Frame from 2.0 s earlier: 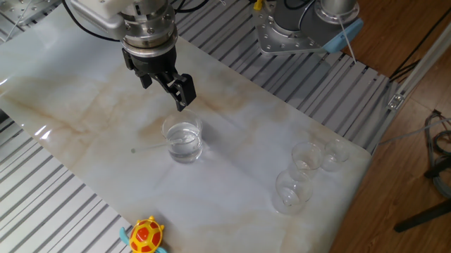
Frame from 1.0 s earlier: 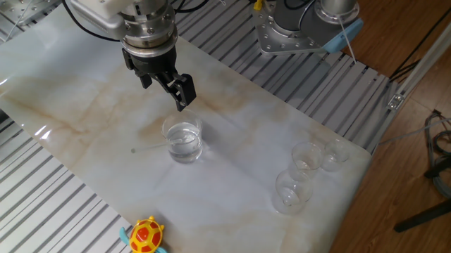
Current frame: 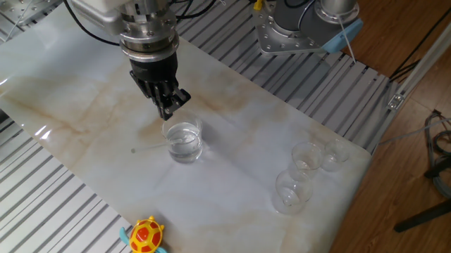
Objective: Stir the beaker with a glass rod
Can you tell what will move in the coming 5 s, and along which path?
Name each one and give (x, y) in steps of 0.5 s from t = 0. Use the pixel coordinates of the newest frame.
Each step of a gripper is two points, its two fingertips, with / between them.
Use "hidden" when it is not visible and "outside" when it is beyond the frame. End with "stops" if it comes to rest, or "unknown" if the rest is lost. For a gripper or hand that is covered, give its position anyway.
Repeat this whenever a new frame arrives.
gripper: (166, 115)/(166, 114) (164, 112)/(164, 112) (161, 104)/(160, 104) (165, 102)/(155, 96) (168, 111)/(153, 105) (169, 116)/(152, 108) (167, 123)/(146, 115) (164, 133)/(142, 124) (164, 139)/(139, 129) (162, 137)/(137, 127) (158, 136)/(131, 126)

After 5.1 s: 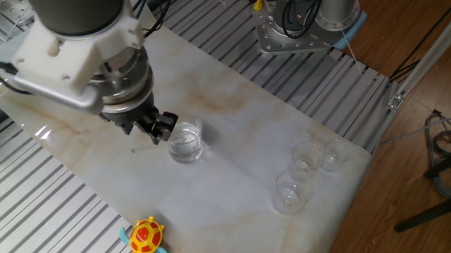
gripper: (157, 137)/(131, 127) (154, 144)/(127, 134) (155, 146)/(128, 136) (157, 150)/(131, 139) (153, 149)/(127, 139) (151, 153)/(126, 143) (150, 152)/(127, 142) (153, 150)/(132, 141) (152, 149)/(130, 139) (149, 153)/(125, 142) (148, 155)/(126, 145)

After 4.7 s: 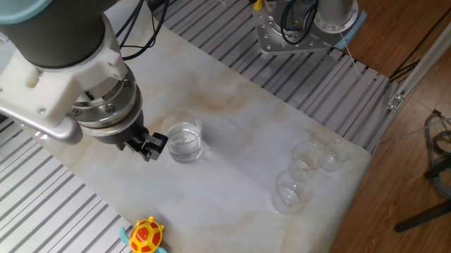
gripper: (149, 153)/(124, 142) (149, 156)/(126, 146) (149, 157)/(128, 148) (151, 156)/(132, 147) (150, 154)/(134, 146) (148, 152)/(136, 146) (145, 150)/(138, 146) (143, 147)/(140, 146) (145, 147)/(144, 146) (148, 141)/(148, 141) (146, 132)/(145, 132)

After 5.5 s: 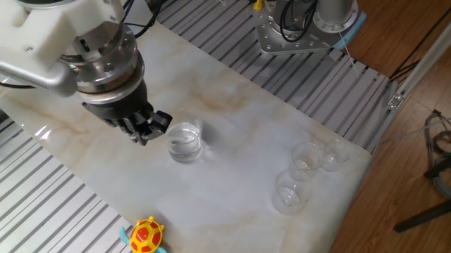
glass stirring rod: (164, 140) (161, 138) (162, 139) (162, 139) (165, 138) (165, 137) (166, 137) (168, 138) (168, 136) (169, 134) (170, 131)
gripper: (144, 135)/(143, 134) (134, 132)/(133, 132) (142, 135)/(141, 135) (139, 134)/(138, 134) (146, 130)/(146, 129) (146, 134)/(145, 134) (147, 127)/(146, 127) (148, 132)/(147, 132) (147, 128)/(146, 127) (146, 133)/(145, 133) (149, 124)/(148, 124)

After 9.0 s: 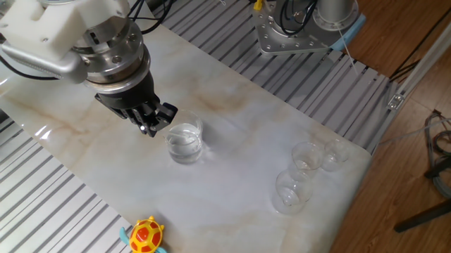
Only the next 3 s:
glass stirring rod: (170, 134) (167, 137) (164, 141) (161, 144) stops
gripper: (151, 128)/(151, 127) (151, 129)/(148, 127) (153, 133)/(143, 129) (153, 134)/(142, 130) (144, 131)/(142, 131) (134, 136)/(133, 136) (122, 121)/(122, 121)

